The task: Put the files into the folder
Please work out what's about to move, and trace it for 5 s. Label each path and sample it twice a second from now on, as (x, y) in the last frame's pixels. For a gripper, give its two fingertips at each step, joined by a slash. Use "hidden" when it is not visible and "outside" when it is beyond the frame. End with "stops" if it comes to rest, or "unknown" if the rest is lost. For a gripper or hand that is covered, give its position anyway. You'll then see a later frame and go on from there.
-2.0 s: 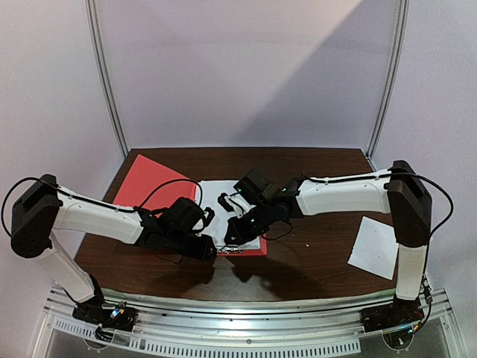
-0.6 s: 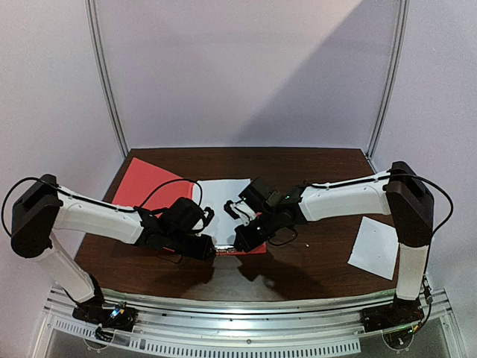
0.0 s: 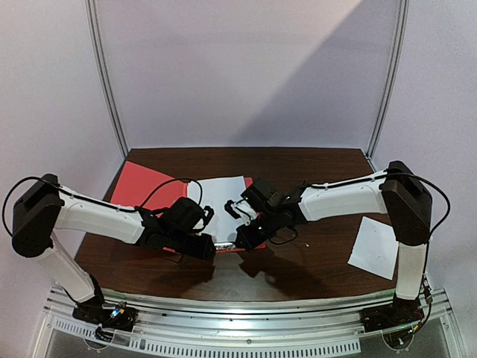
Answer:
red folder: (184, 210) (182, 210) (179, 210) (174, 213) (170, 223) (171, 221) (172, 218) (173, 218) (175, 209) stops
large white paper sheets: (221, 211) (219, 209) (216, 207) (209, 204) (199, 205) (202, 203) (204, 201) (204, 201) (211, 200) (215, 200) (215, 204)
robot's left gripper: (211, 250)/(216, 251) (210, 248)/(215, 249) (212, 246)/(216, 247) (215, 243)/(219, 243) (216, 241)/(222, 243) (218, 239)/(229, 246) (214, 226)/(222, 236) (217, 233)/(221, 239) (217, 234)/(219, 236) (219, 235)/(221, 237) (220, 241)/(222, 244)
robot's right gripper: (238, 244)/(238, 244) (238, 241)/(238, 241) (239, 237)/(239, 237) (238, 227)/(239, 227) (238, 223)/(238, 223) (237, 226)/(238, 226) (237, 229)/(238, 229) (237, 228)/(237, 228) (239, 225)/(239, 225) (240, 226)/(240, 226) (242, 231)/(242, 231)

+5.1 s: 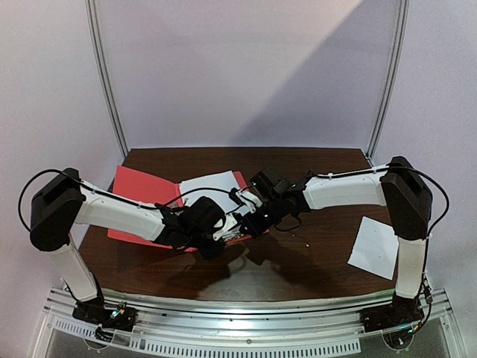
red folder: (179, 210) (178, 210) (178, 210) (178, 210) (178, 210) (180, 210) (184, 211) (189, 212) (192, 213) stops
large white paper sheets: (215, 205) (215, 206) (215, 206) (215, 206) (215, 206) (216, 207) (222, 209) (227, 211) (230, 213) stops
robot's left gripper: (221, 242)/(222, 244) (221, 243)/(222, 245) (220, 243)/(222, 245) (220, 243)/(222, 245) (220, 242)/(222, 245) (221, 243)/(223, 245) (226, 246)/(227, 248) (228, 249)/(230, 251) (228, 249)/(230, 252) (232, 250)/(233, 253) (233, 251)/(234, 253)
robot's right gripper: (242, 231)/(242, 231) (242, 231)/(243, 231) (243, 233)/(243, 233) (243, 235)/(244, 235) (244, 235)/(244, 235) (245, 236)/(245, 235) (250, 241)/(250, 241) (254, 246)/(254, 246) (254, 246)/(255, 245) (258, 247)/(258, 247) (259, 252)/(263, 250)

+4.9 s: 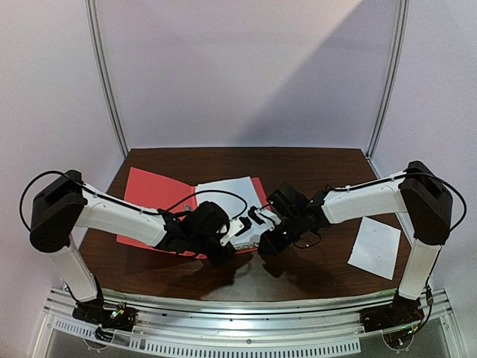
red folder: (193, 215) (197, 215) (225, 218) (222, 221) stops
large white paper sheets: (231, 213) (234, 213) (261, 218) stops
small white paper sheet: (376, 248) (376, 248) (376, 248) (376, 248) (376, 248) (377, 247) (375, 244) (351, 232) (315, 218) (281, 216) (279, 216)
robot's left gripper: (232, 251)/(234, 253) (237, 251)/(239, 253) (262, 256)/(264, 258) (260, 255)/(268, 266) (257, 245)/(271, 262) (253, 242)/(267, 259) (252, 240)/(266, 257) (242, 213)/(267, 232) (227, 187)/(249, 191) (261, 192)/(279, 201) (255, 193)/(269, 199)
robot's right gripper: (259, 252)/(263, 249) (269, 248)/(276, 244) (304, 223)/(317, 219) (322, 222)/(348, 221) (351, 240)/(380, 243) (355, 248)/(371, 252) (365, 248)/(365, 248) (343, 235)/(344, 235) (303, 220)/(304, 220) (274, 222)/(275, 222) (272, 223)/(272, 223)

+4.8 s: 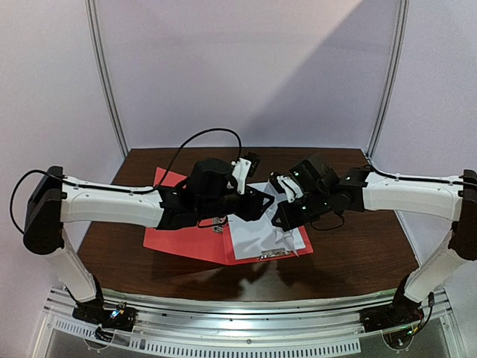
small white paper sheet: (280, 216) (277, 216) (270, 211) (249, 192) (211, 194) (177, 209) (177, 218) (178, 224) (178, 231) (179, 235) (180, 236)
robot's left gripper: (256, 191)/(272, 198) (258, 196)/(267, 200) (264, 197)/(264, 197) (246, 172)/(246, 172) (193, 170)/(193, 170) (165, 189)/(165, 189) (164, 198)/(164, 198) (165, 203)/(165, 203) (167, 209)/(167, 209) (166, 217)/(166, 217) (165, 218)/(165, 218)
robot's right gripper: (273, 223)/(273, 223) (270, 224)/(270, 224) (266, 227)/(271, 224) (261, 222)/(283, 212) (244, 214)/(264, 206) (226, 200)/(234, 198) (226, 212)/(229, 211) (229, 223)/(231, 222) (225, 241)/(231, 239) (222, 222)/(229, 219) (223, 199)/(225, 199)

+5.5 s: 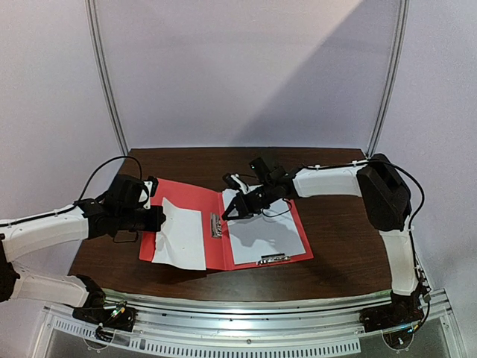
large white paper sheets: (262, 223) (264, 230) stops
small white paper sheet: (180, 236) (181, 237) (184, 237) (188, 235) (192, 234) stops
robot's left gripper: (164, 218)/(164, 218) (165, 219)/(165, 219) (168, 220)/(168, 220) (176, 216)/(176, 216) (179, 214)/(179, 214) (182, 220)/(182, 220) (177, 220)/(179, 220) (173, 219)/(183, 220) (160, 206)/(175, 207) (156, 215)/(171, 214) (156, 214)/(170, 213)
robot's right gripper: (224, 218)/(224, 218) (226, 230)/(227, 230) (226, 250)/(226, 250) (227, 250)/(227, 250) (228, 249)/(228, 249) (228, 249)/(229, 249) (229, 250)/(229, 250) (230, 251)/(230, 251) (226, 253)/(232, 251) (217, 248)/(224, 249) (217, 248)/(225, 250)

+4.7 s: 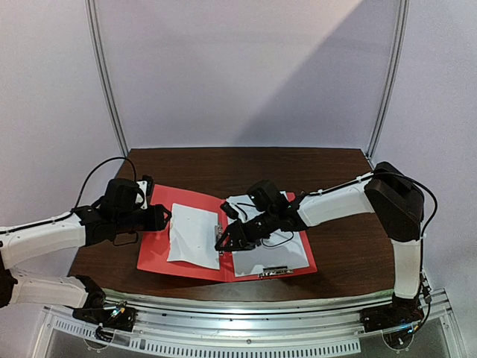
robot's left gripper: (156, 215)/(171, 214) (156, 214)/(170, 213) (155, 216)/(169, 216) (155, 216)/(169, 216) (155, 218)/(169, 218) (154, 220)/(168, 220) (154, 220)/(168, 220) (153, 216)/(169, 217) (156, 187)/(173, 189) (217, 192)/(228, 202) (234, 210)/(238, 216)
robot's right gripper: (216, 248)/(224, 249) (217, 249)/(225, 251) (215, 250)/(223, 252) (213, 251)/(221, 253) (213, 249)/(220, 252) (211, 245)/(219, 246) (208, 231)/(216, 233) (205, 221)/(213, 221) (235, 207)/(245, 204) (260, 218)/(272, 215) (282, 229)/(294, 226)

